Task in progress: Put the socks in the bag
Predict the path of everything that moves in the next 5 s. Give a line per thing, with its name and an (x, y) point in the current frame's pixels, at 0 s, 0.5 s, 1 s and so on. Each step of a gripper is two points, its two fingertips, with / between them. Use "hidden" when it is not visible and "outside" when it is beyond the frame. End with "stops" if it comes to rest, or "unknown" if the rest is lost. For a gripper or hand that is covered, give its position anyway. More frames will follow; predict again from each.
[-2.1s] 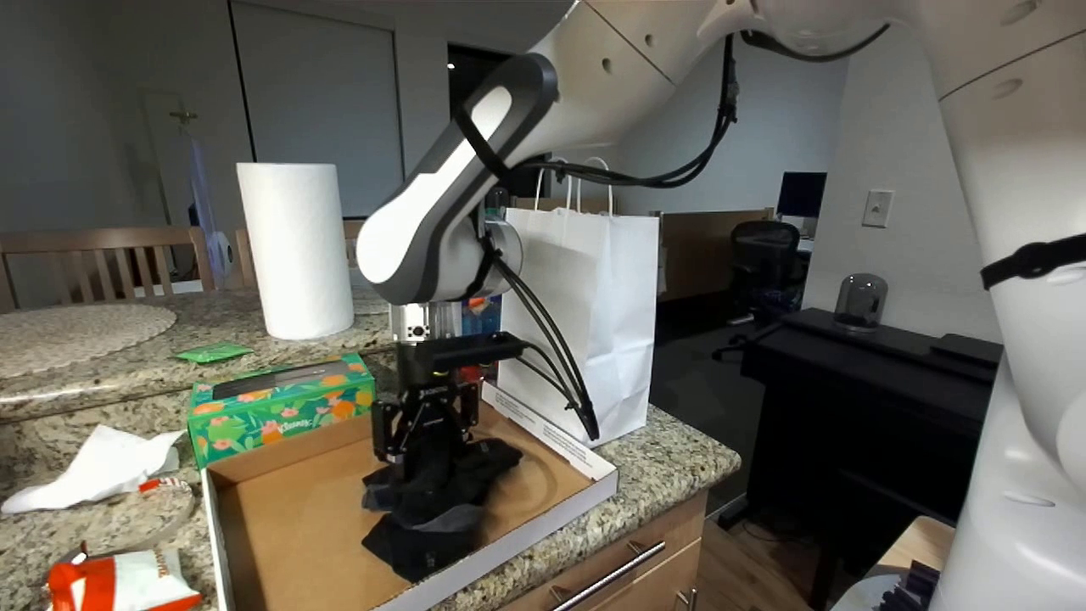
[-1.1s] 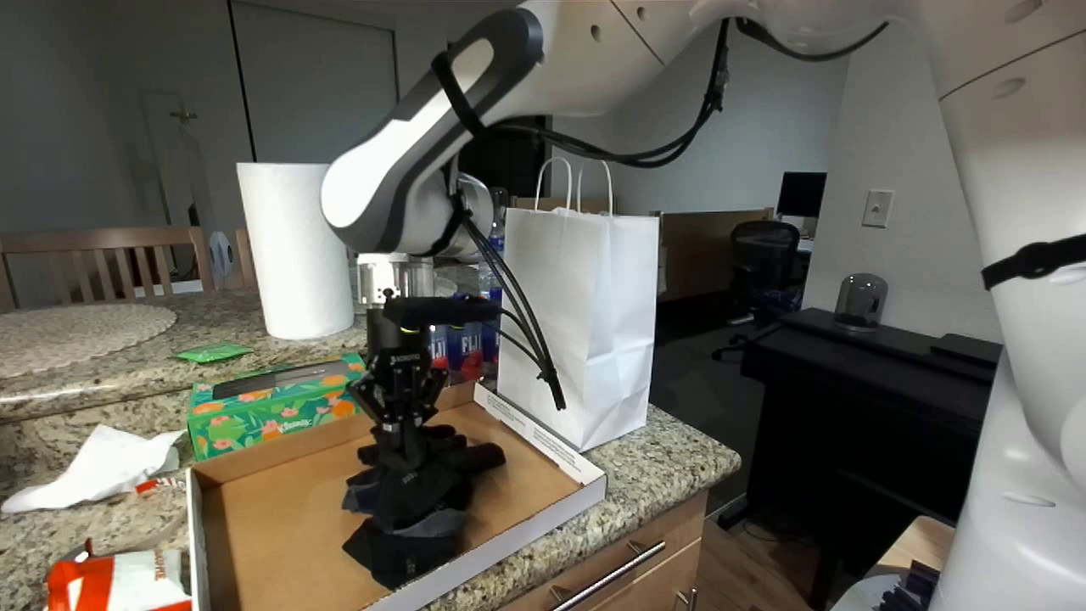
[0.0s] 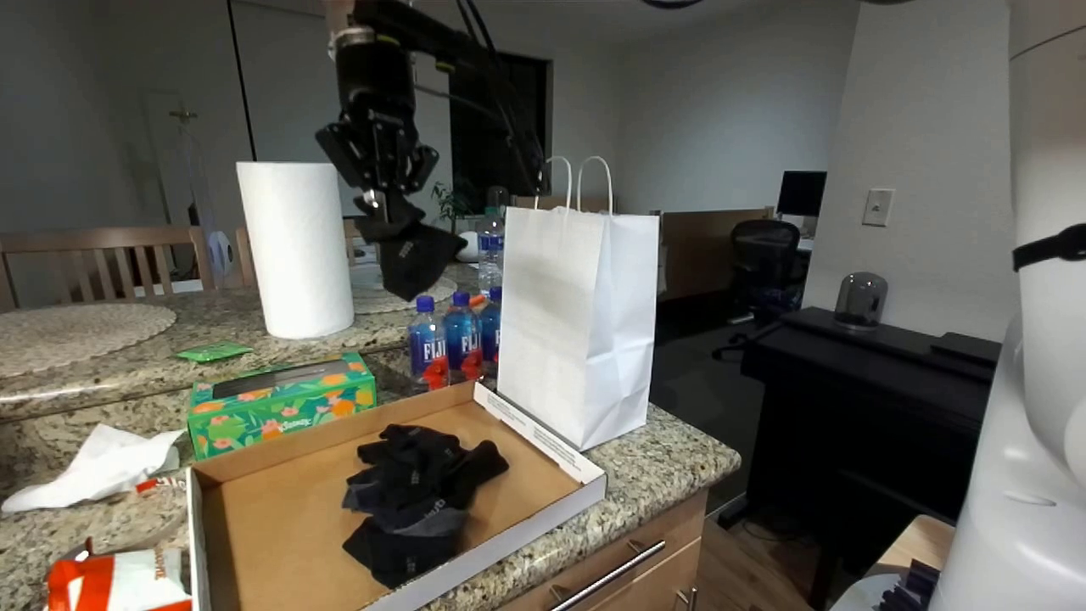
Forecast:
black sock: (411, 251) (462, 168) (514, 98) (535, 114) (536, 108) (547, 130) (558, 153) (563, 173) (567, 192) (572, 207) (575, 214)
gripper: (396, 230)/(389, 230) (428, 101)/(421, 99) (510, 87)/(503, 85) (532, 109)/(526, 108) (535, 92)/(529, 90) (559, 86)/(554, 84) (559, 139)/(554, 138) (571, 142)/(566, 140) (570, 177)/(565, 176) (579, 205)/(574, 204) (596, 198)/(566, 195)

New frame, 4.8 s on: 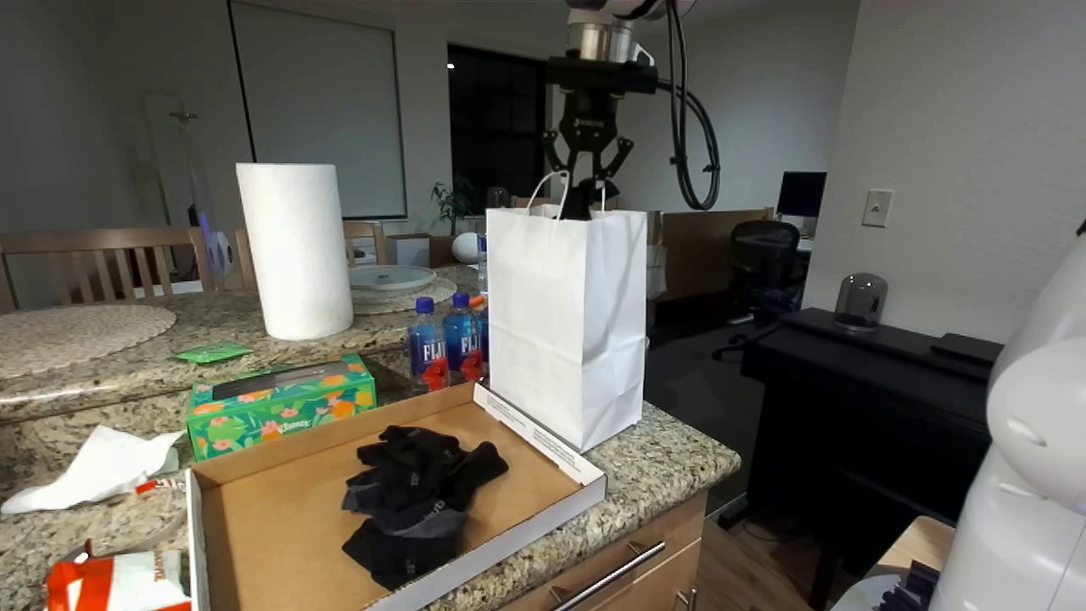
gripper: (590, 205)/(570, 203) (606, 186)/(560, 180) (607, 146)/(551, 132) (571, 109)/(508, 82) (534, 177)/(465, 157) (512, 257)/(434, 247) (509, 266)/(432, 258) (500, 288)/(425, 297) (445, 345)/(370, 361) (439, 358)/(365, 373) (431, 390)/(359, 407)

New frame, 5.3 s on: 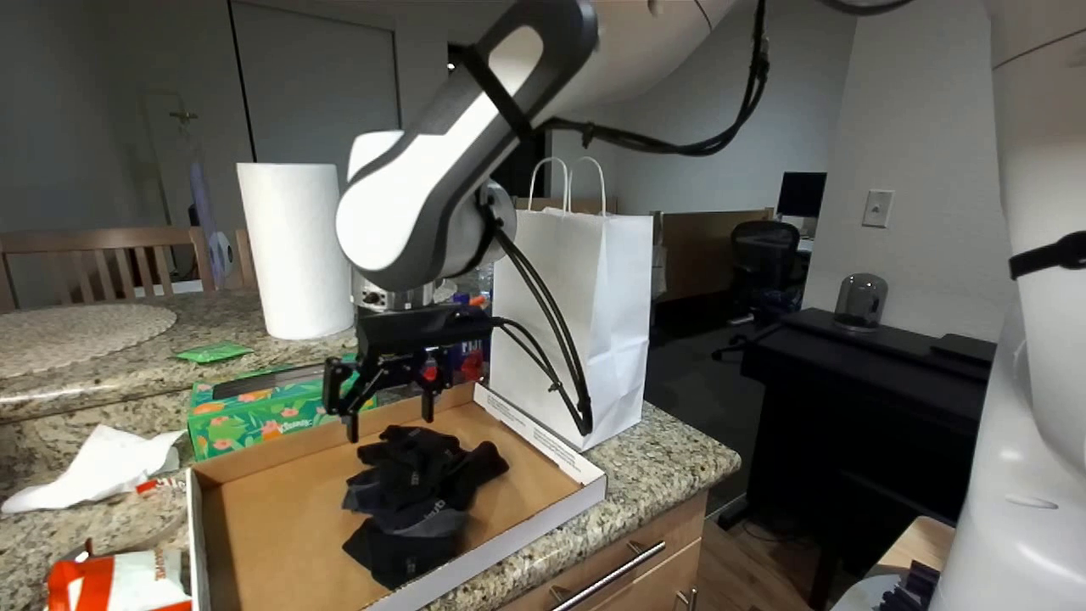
grey and black sock: (407, 504) (411, 507) (414, 509) (416, 506) (417, 483) (412, 411) (424, 312) (436, 161) (493, 69) (537, 64) (547, 105)
bunch of black socks: (428, 463) (423, 468) (417, 474) (417, 470) (414, 446) (412, 373) (421, 283) (441, 142) (529, 84) (571, 80) (576, 135)
gripper: (425, 421)/(356, 439) (444, 471)/(381, 495) (423, 479)/(389, 492) (418, 482)/(405, 487) (418, 451)/(404, 455) (417, 359)/(403, 362) (429, 273)/(414, 274) (452, 138)/(436, 133) (527, 60)/(513, 51) (564, 67)/(552, 58) (572, 111)/(561, 103)

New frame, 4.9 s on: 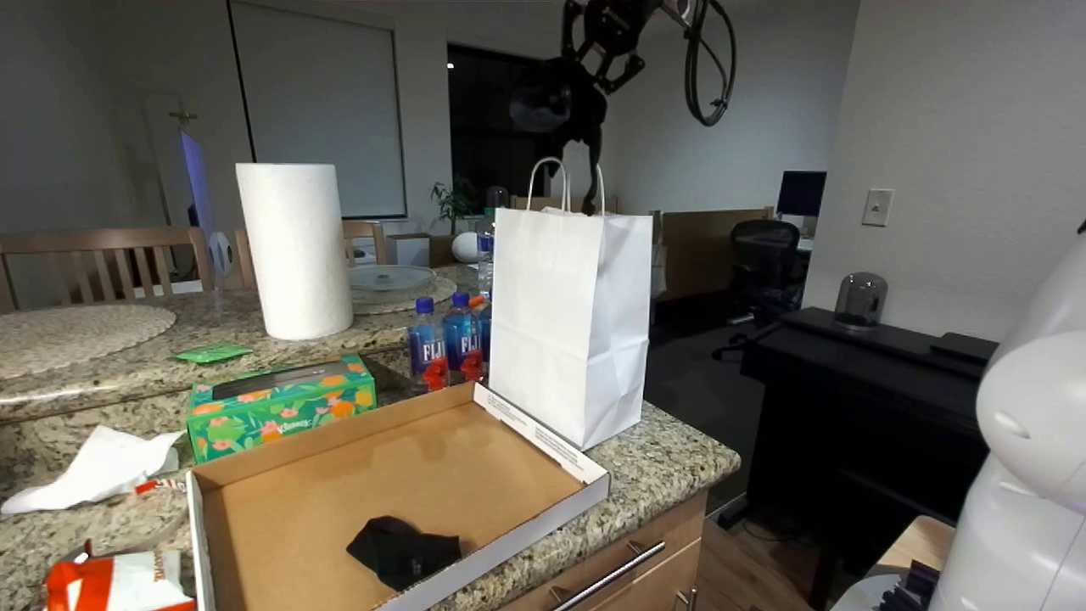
grey and black sock: (548, 100) (543, 134) (539, 154) (535, 173) (531, 192) (532, 191) (534, 189) (538, 189) (550, 190) stops
bunch of black socks: (577, 131) (572, 161) (568, 181) (563, 201) (558, 221) hidden hidden hidden hidden hidden hidden
gripper: (572, 105)/(561, 98) (566, 141)/(556, 133) (553, 171)/(544, 164) (555, 190)/(546, 183) (563, 205)/(550, 196) (578, 202)/(542, 178) (586, 195)/(538, 162) (587, 183)/(538, 149) (597, 116)/(542, 77) (578, 129)/(519, 95) (574, 177)/(517, 149)

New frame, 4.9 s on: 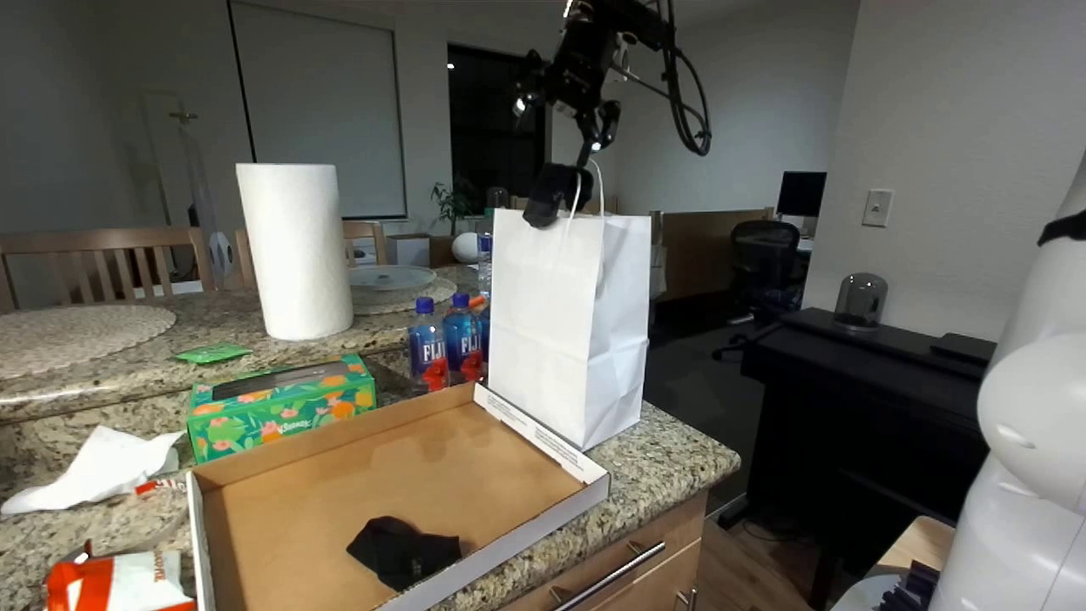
grey and black sock: (555, 192) (553, 195) (550, 197) (550, 195) (551, 194) (551, 194) (546, 197) (539, 202) (534, 201) (533, 196) (543, 178)
gripper: (579, 166)/(521, 137) (556, 193)/(503, 165) (546, 198)/(492, 174) (558, 196)/(513, 181) (573, 193)/(529, 184) (576, 194)/(517, 182) (565, 208)/(508, 195) (553, 218)/(523, 213) (537, 215)/(534, 215) (537, 208)/(532, 208) (540, 167)/(535, 166)

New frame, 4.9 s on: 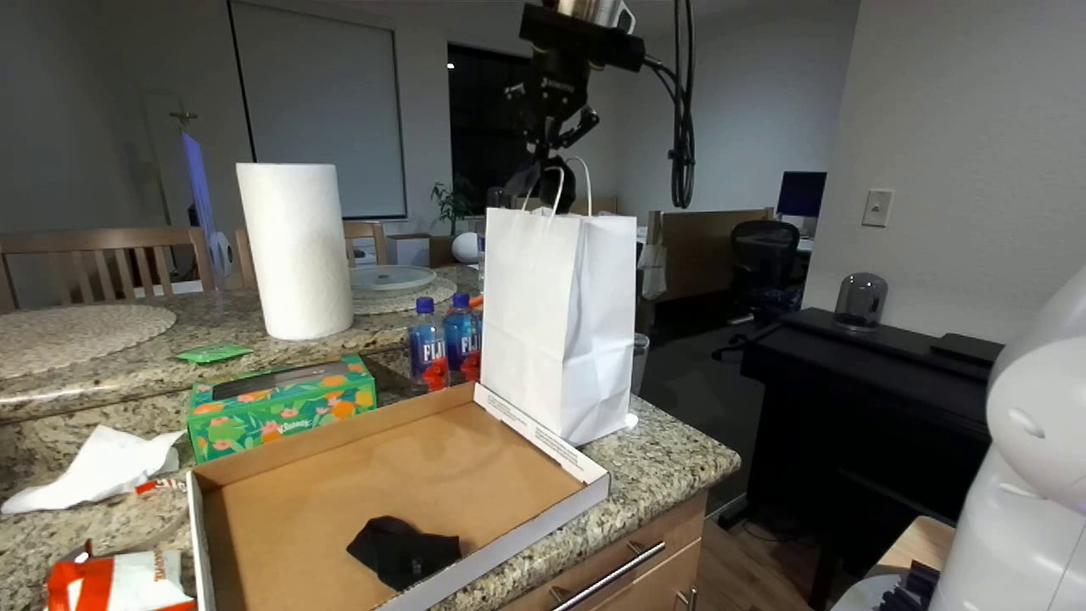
grey and black sock: (541, 182) (554, 151) hidden hidden hidden hidden hidden hidden hidden hidden hidden
gripper: (539, 174)/(534, 173) (554, 131)/(549, 129) (560, 141)/(556, 138) (569, 152)/(542, 136) (579, 147)/(526, 116) (535, 131)/(466, 96) (483, 212)/(407, 191) (464, 313)/(398, 317) (419, 419)/(350, 444) (423, 470)/(355, 506) (426, 509)/(360, 558)

